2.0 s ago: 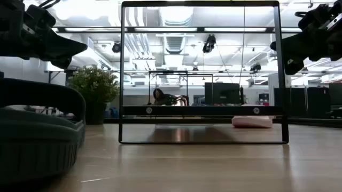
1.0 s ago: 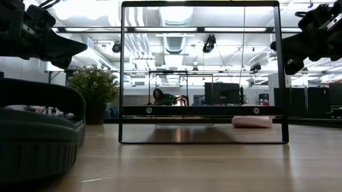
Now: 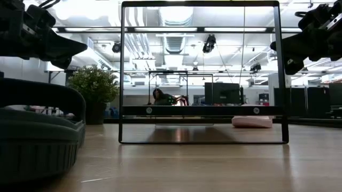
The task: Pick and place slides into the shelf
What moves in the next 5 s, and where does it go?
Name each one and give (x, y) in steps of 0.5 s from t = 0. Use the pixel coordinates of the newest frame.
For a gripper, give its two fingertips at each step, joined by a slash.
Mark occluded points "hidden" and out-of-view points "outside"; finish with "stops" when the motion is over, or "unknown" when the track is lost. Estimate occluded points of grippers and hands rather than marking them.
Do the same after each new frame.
robot's left gripper: (85, 52)/(85, 52) (85, 52)/(85, 52) (85, 52)/(85, 52) (86, 49)/(86, 49) (89, 36)/(89, 36) (86, 12)/(86, 12) (94, 4)/(93, 1) outside (102, 7)/outside (102, 7)/outside (104, 10)/(103, 2)
robot's right gripper: (271, 47)/(271, 47) (271, 47)/(271, 47) (271, 47)/(271, 47) (271, 46)/(270, 46) (268, 49)/(268, 49) (274, 8)/(274, 8) outside/(265, 8) outside/(259, 3) outside outside outside

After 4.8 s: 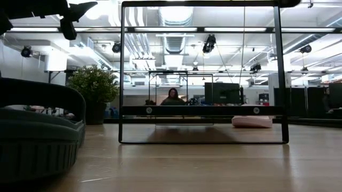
robot's left gripper: (103, 7)/outside (106, 12)/(106, 5) (107, 14)/(107, 6) (109, 16)/(109, 8) (111, 19)/(111, 11) (113, 22)/(113, 15) (115, 24)/(115, 16) (115, 22)/(116, 15) (117, 24)/(117, 17) stops

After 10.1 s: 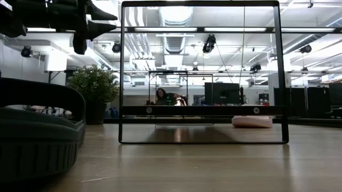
pink slide sandal: hidden (332, 142) (323, 84) hidden hidden hidden (228, 23) (219, 40) (211, 56) (212, 65) (213, 73)
robot's right gripper: outside outside outside outside outside outside (244, 6)/(244, 7) (231, 32)/(231, 32) (234, 39)/(234, 39) (245, 42)/(245, 42) (248, 43)/(248, 43)

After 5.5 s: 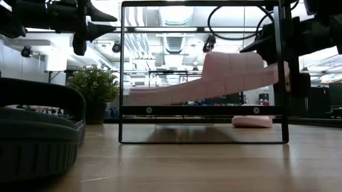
pink slide sandal: (215, 79) (209, 84) (208, 87) stops
robot's left gripper: (116, 28)/(117, 21) (116, 27)/(117, 21) (116, 27)/(117, 21) (116, 28)/(117, 21) (116, 28)/(117, 21) (116, 28)/(117, 21) (117, 29)/(118, 22) (120, 33)/(121, 26) (125, 31)/(126, 24) stops
robot's right gripper: (242, 54)/(242, 54) (239, 64)/(239, 64) (241, 66)/(244, 75) (249, 57)/(254, 77) (253, 39)/(256, 58) (253, 3)/(251, 18) outside outside/(254, 7) (261, 23)/(262, 29) outside/(254, 3) outside

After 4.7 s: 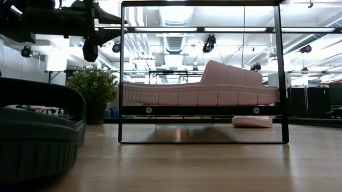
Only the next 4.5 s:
robot's right gripper: outside (244, 3)/(246, 6) (247, 30)/(253, 34) (251, 58)/(261, 62) (248, 79)/(256, 80) (253, 93)/(258, 92) (250, 88)/(256, 89) (254, 96)/(259, 97) (251, 105)/(256, 107) (251, 106)/(255, 109)

